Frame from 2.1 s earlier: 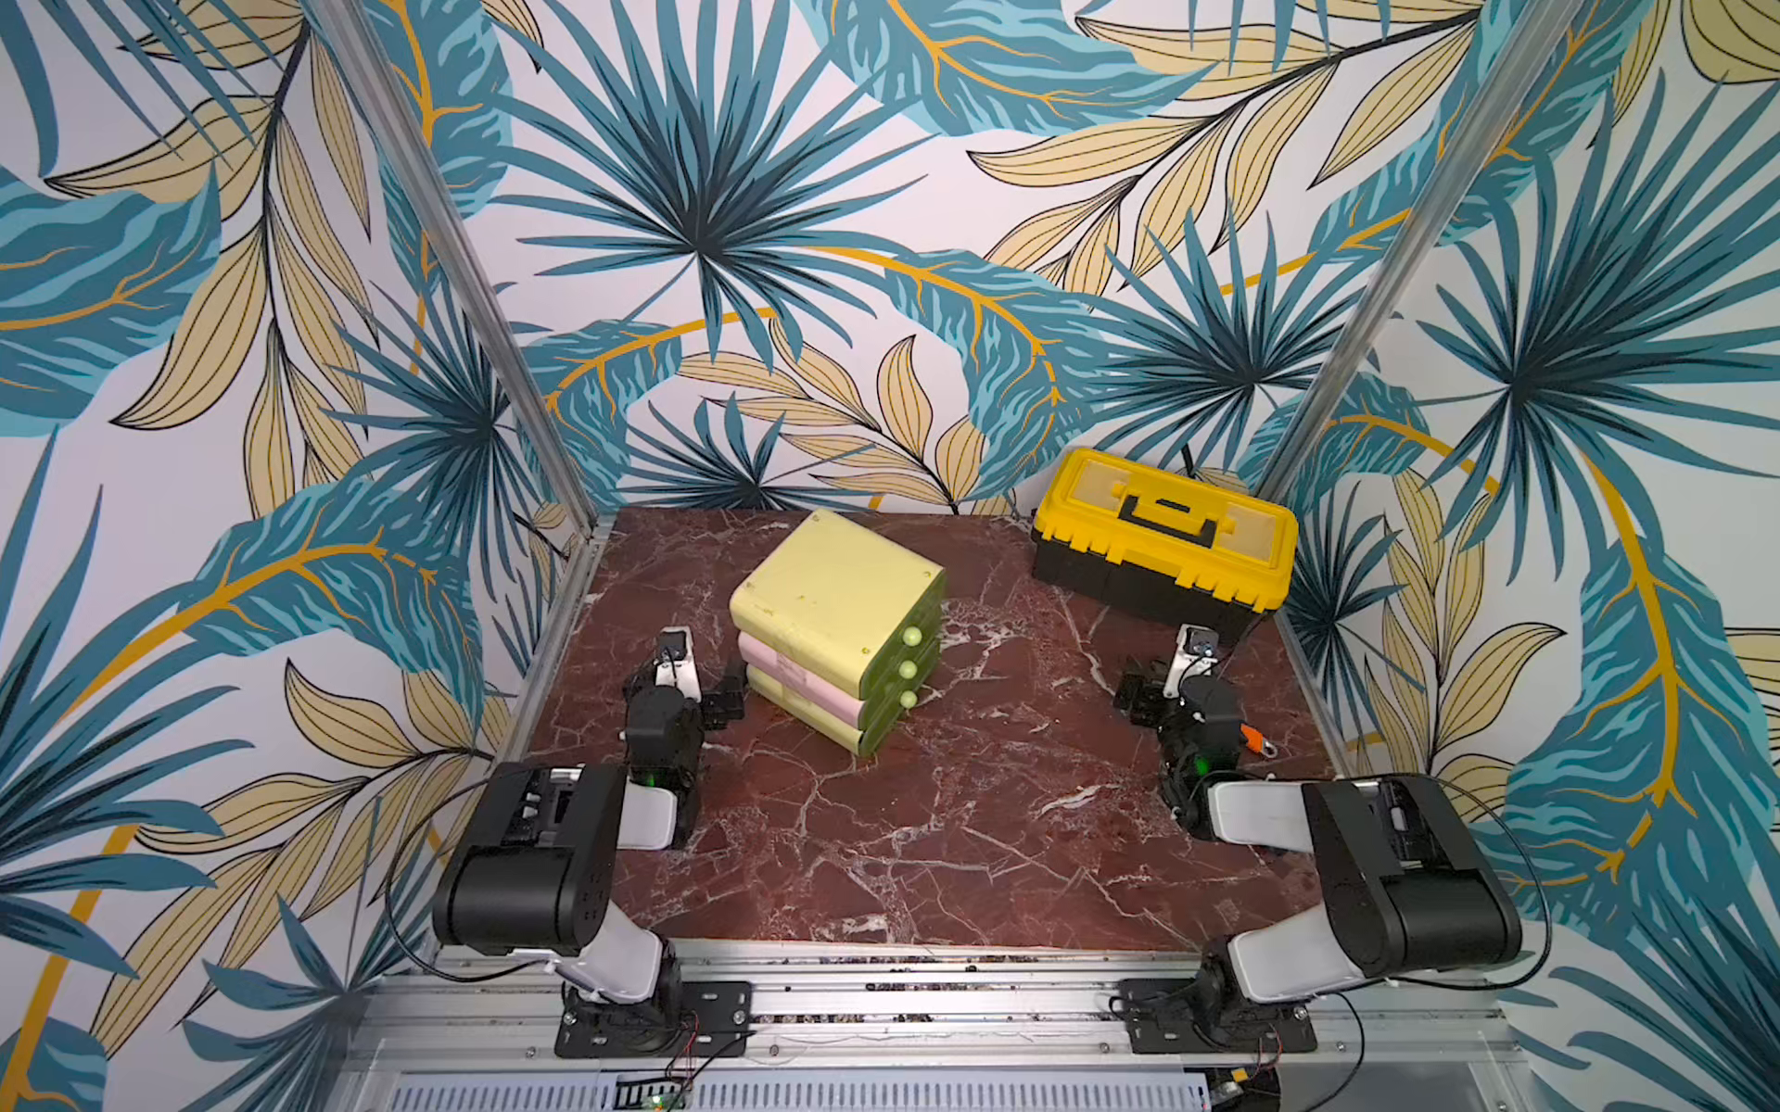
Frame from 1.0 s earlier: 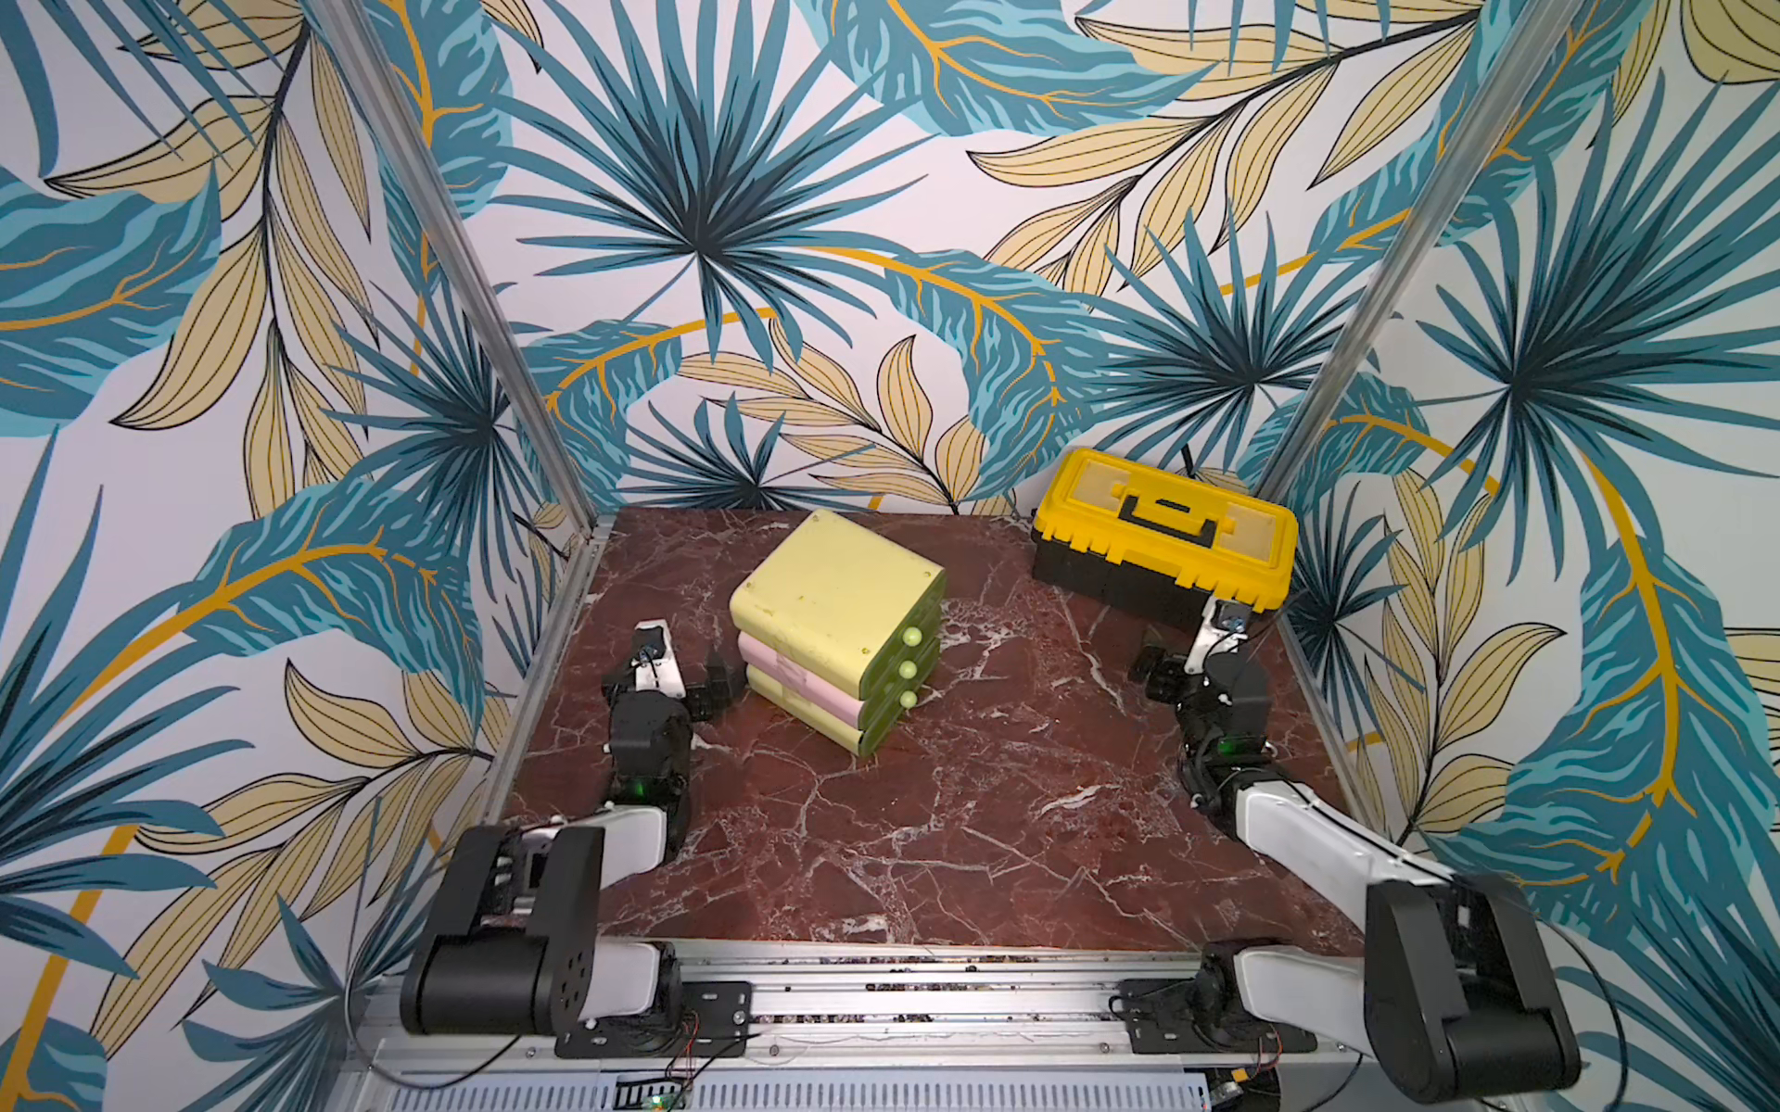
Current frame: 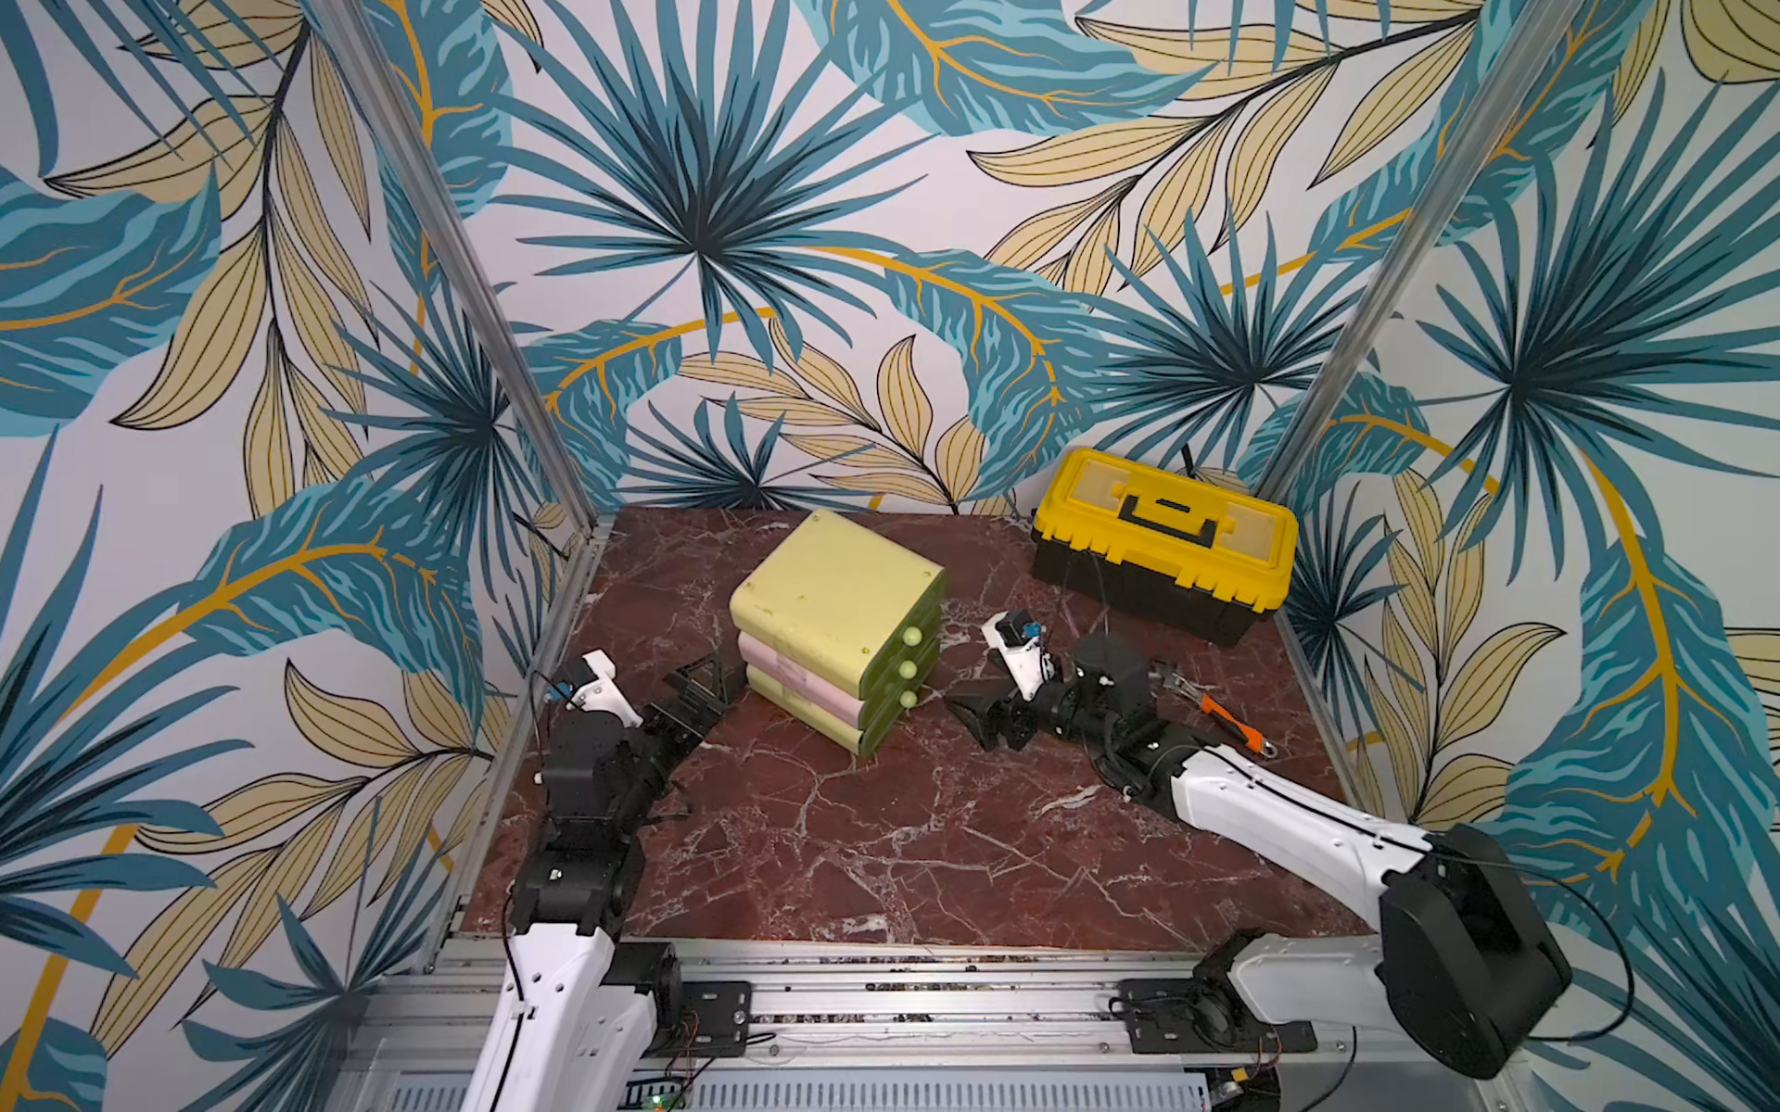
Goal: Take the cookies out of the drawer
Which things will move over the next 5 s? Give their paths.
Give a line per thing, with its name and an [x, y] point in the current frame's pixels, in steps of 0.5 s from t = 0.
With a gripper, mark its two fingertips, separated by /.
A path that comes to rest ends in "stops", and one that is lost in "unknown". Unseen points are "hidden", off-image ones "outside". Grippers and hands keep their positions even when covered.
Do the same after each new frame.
green drawer with round knob: [868, 620] [867, 620] [853, 614] [845, 612] [845, 612] [845, 612] [845, 612] [845, 612] [865, 628] [886, 644] [899, 654]
green cookie packet: hidden hidden hidden hidden hidden hidden hidden hidden [871, 659] [891, 680] [907, 693]
black cookie packet: hidden hidden hidden hidden hidden hidden hidden hidden [896, 617] [916, 636] [932, 646]
robot's left gripper: [679, 700]/[716, 657] [715, 722]/[740, 675] [720, 729]/[745, 681] [730, 725]/[755, 678] [749, 703]/[769, 661] [742, 676]/[763, 632] [742, 685]/[762, 638] [745, 678]/[767, 627] [750, 667]/[766, 623] stops
robot's right gripper: [947, 698]/[988, 657] [898, 665]/[938, 622] [871, 653]/[909, 612] [876, 652]/[908, 621] [880, 644]/[906, 621] [877, 633]/[896, 617] [876, 632]/[891, 619] [878, 633]/[890, 622] [899, 651]/[911, 640] [926, 674]/[937, 662] [941, 688]/[953, 676]

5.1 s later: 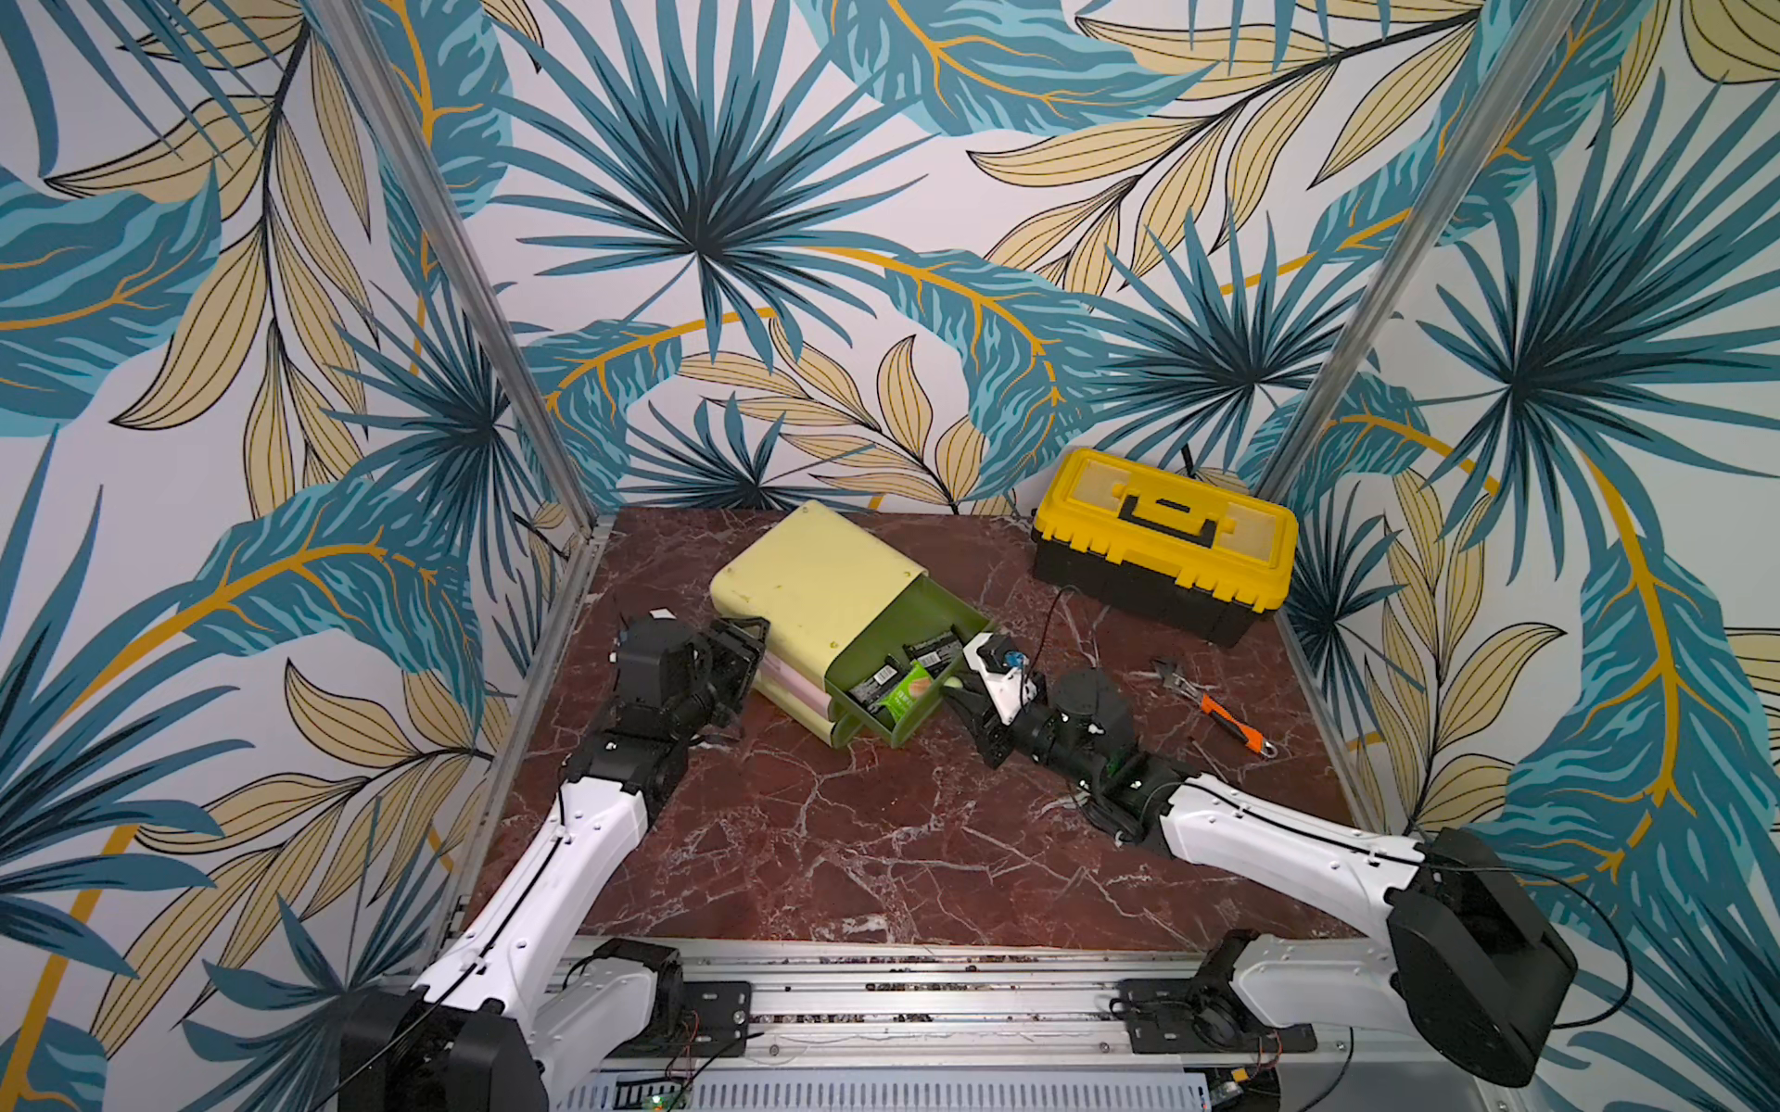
robot's left gripper: [752, 659]/[766, 623] [753, 657]/[766, 620] [741, 642]/[763, 607] [796, 618]/[842, 609] [874, 654]/[911, 665] [894, 677]/[926, 688] [903, 679]/[928, 687] stops

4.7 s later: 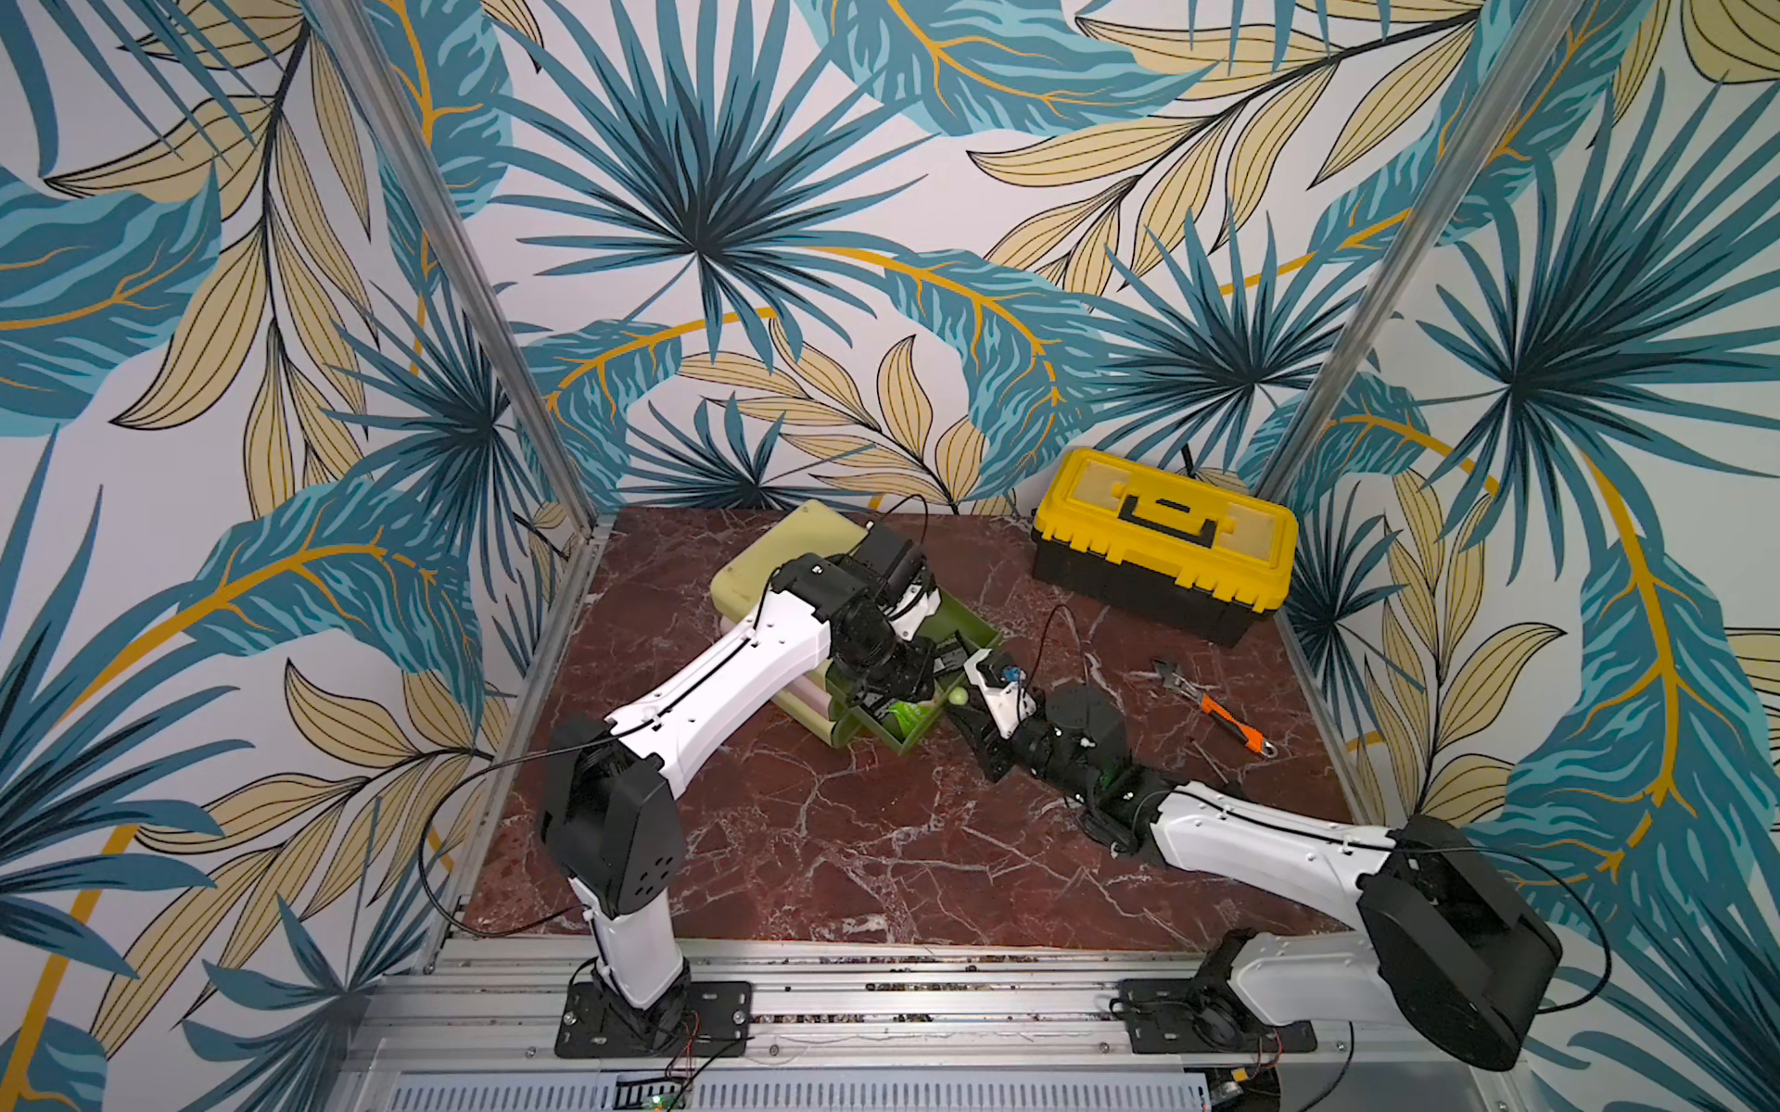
green cookie packet: [907, 709] [908, 708] [909, 706] [912, 701] [894, 685] [841, 693] [795, 793] [792, 833] stops
robot's left gripper: [909, 689]/[932, 694] [914, 694]/[937, 698] [919, 693]/[933, 696] [920, 687]/[929, 690] [901, 661]/[910, 664] [849, 646]/[859, 647] [771, 782]/[781, 780] [788, 814]/[796, 811] [776, 818]/[797, 810] [766, 748]/[791, 739] [847, 647]/[892, 655]
robot's right gripper: [946, 706]/[960, 692] [945, 707]/[958, 694] [945, 706]/[958, 694] [944, 705]/[958, 693] [936, 713]/[965, 685] [953, 706]/[986, 675] [955, 715]/[989, 684] stops

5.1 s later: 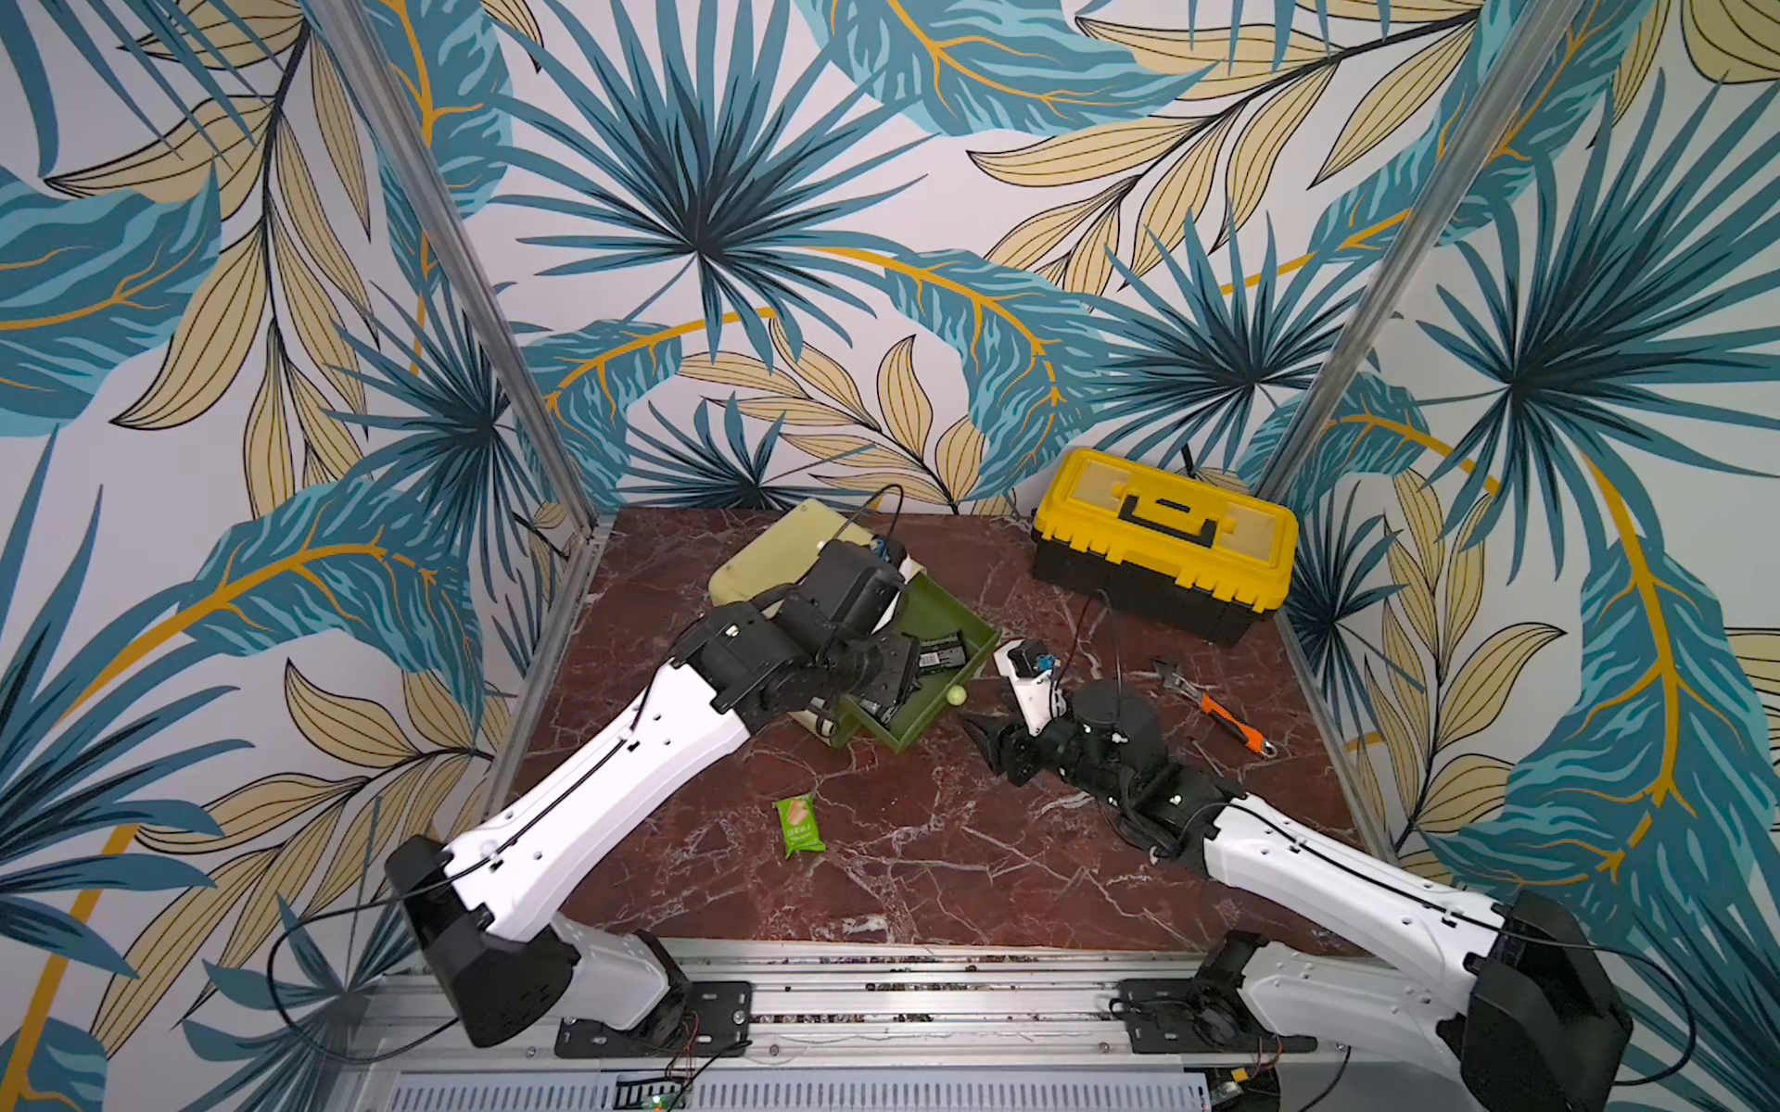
black cookie packet: [887, 695] [887, 695] [887, 699] [888, 701] [890, 701] [890, 701] [889, 698] [878, 693] [830, 709] [794, 764] [761, 823]
robot's left gripper: [870, 649]/[914, 662] [876, 672]/[918, 689] [880, 680]/[922, 700] [875, 686]/[913, 707] [877, 686]/[909, 706] [877, 684]/[900, 701] [880, 682]/[902, 696] [881, 664]/[905, 674] [818, 689]/[845, 693] [741, 772]/[767, 767] [746, 821]/[769, 813]

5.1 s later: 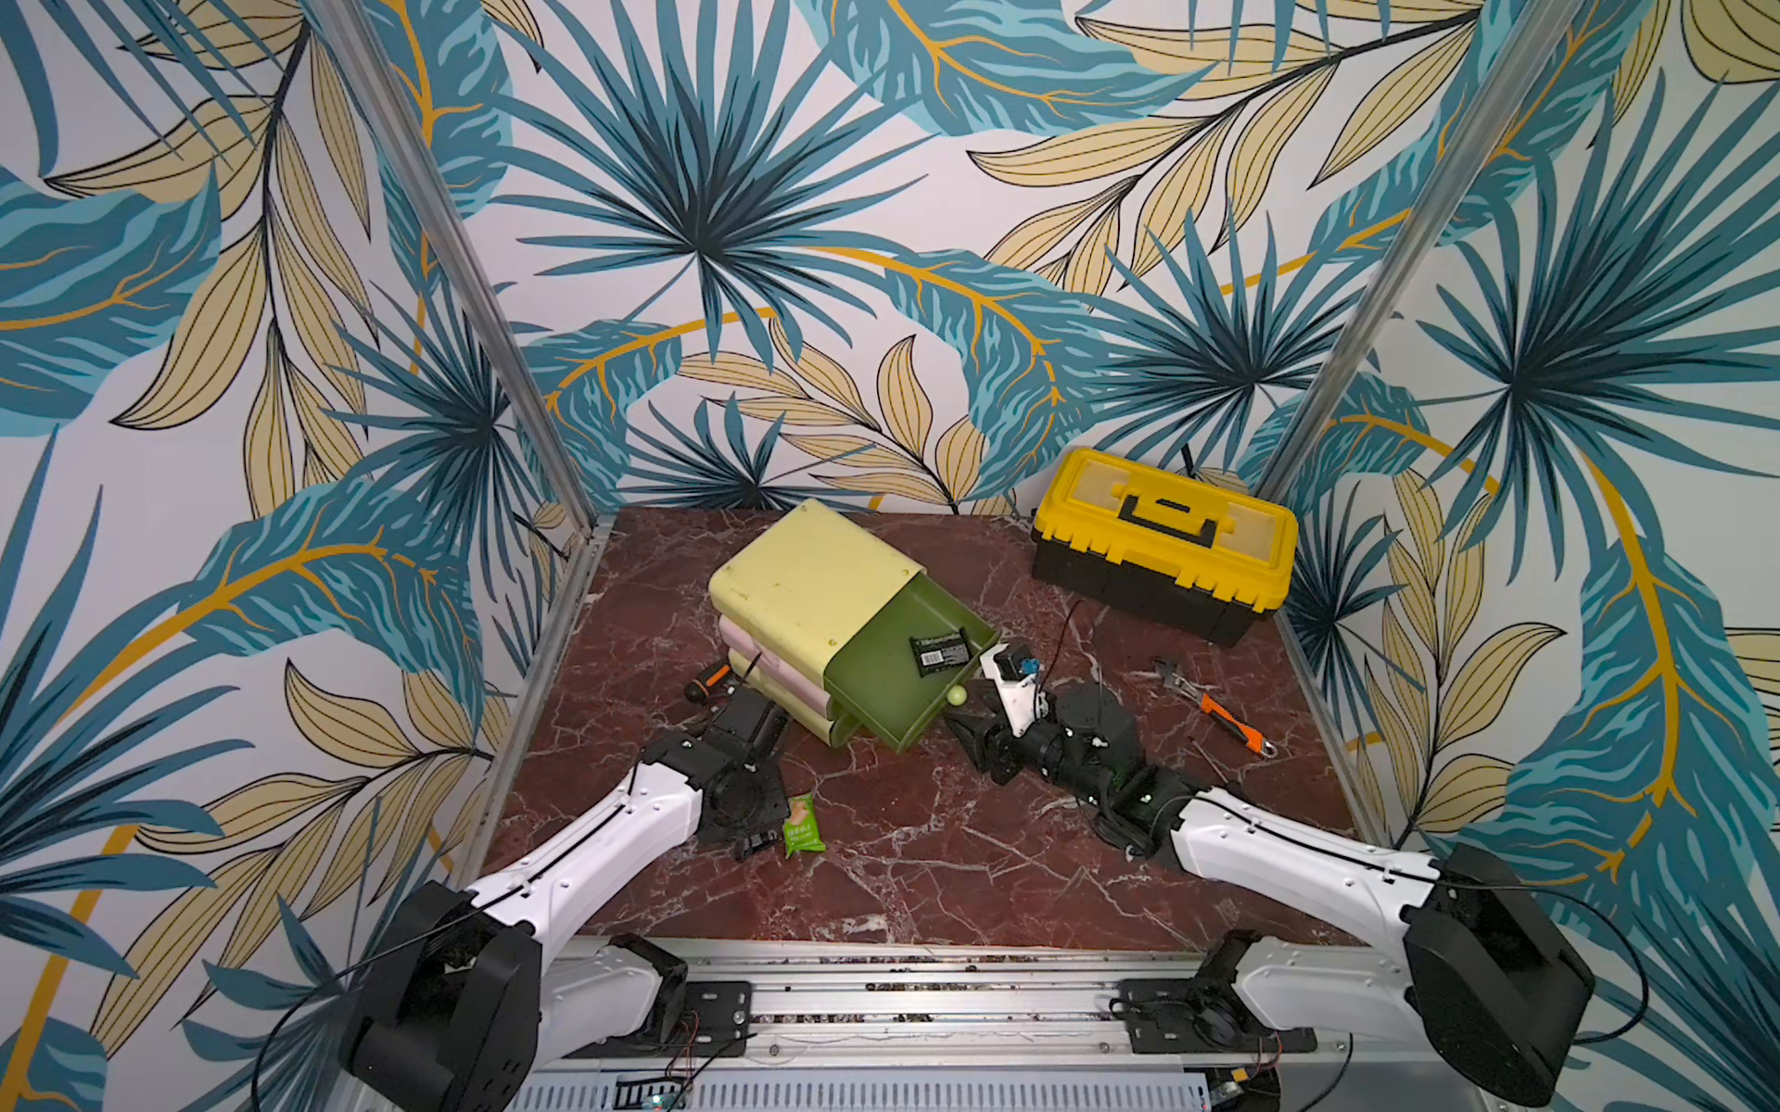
black cookie packet: [940, 653] [940, 653] [940, 653] [940, 653] [940, 653] [940, 653] [941, 654] [943, 656] [940, 654] [929, 646] [893, 628]
robot's left gripper: [749, 820]/[771, 812] [739, 837]/[763, 828] [729, 802]/[764, 789] [777, 676]/[815, 673] [883, 661]/[917, 654] [900, 654]/[927, 646] [903, 632]/[925, 624] [903, 644]/[925, 636] [914, 639]/[914, 639] [912, 619]/[912, 619] [883, 591]/[883, 591]

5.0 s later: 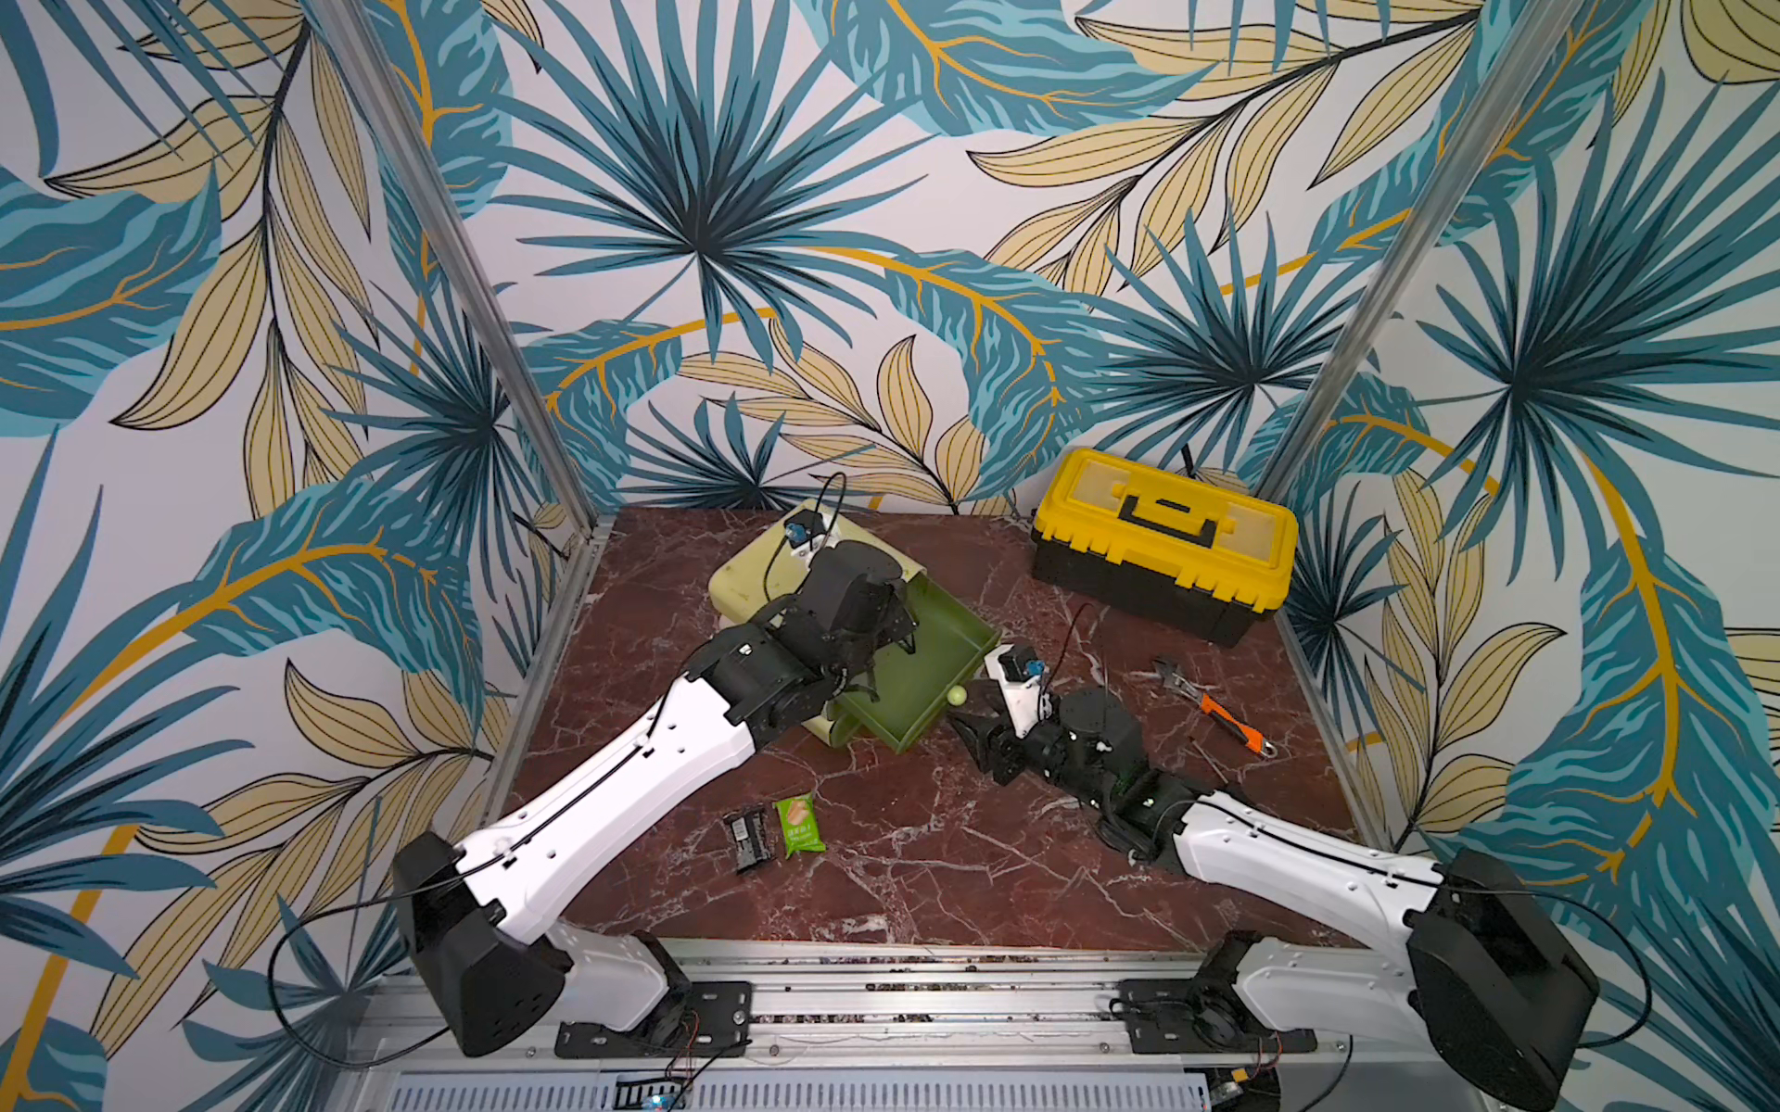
green drawer with round knob: [909, 662] [909, 662] [909, 662] [909, 662] [909, 662] [909, 662] [909, 661] [906, 658] [901, 655] [885, 643] [865, 628]
black cookie packet: [893, 628] hidden hidden [699, 807] [694, 822] stops
robot's left gripper: [888, 591]/[888, 591] [756, 654]/[756, 654] [680, 728]/[680, 728] [678, 770]/[678, 770] [664, 813]/[664, 813] [652, 848]/[661, 813] [664, 704]/[686, 673] [766, 555]/[797, 536] [789, 576]/[819, 559] stops
robot's right gripper: [949, 713]/[978, 691] [949, 713]/[979, 691] [950, 715]/[980, 692] [951, 716]/[981, 694] [951, 715]/[981, 693] [951, 715]/[981, 693] [945, 720]/[973, 699] [939, 706]/[962, 689] [938, 698]/[955, 685] [926, 677]/[940, 666] [890, 649]/[903, 639]

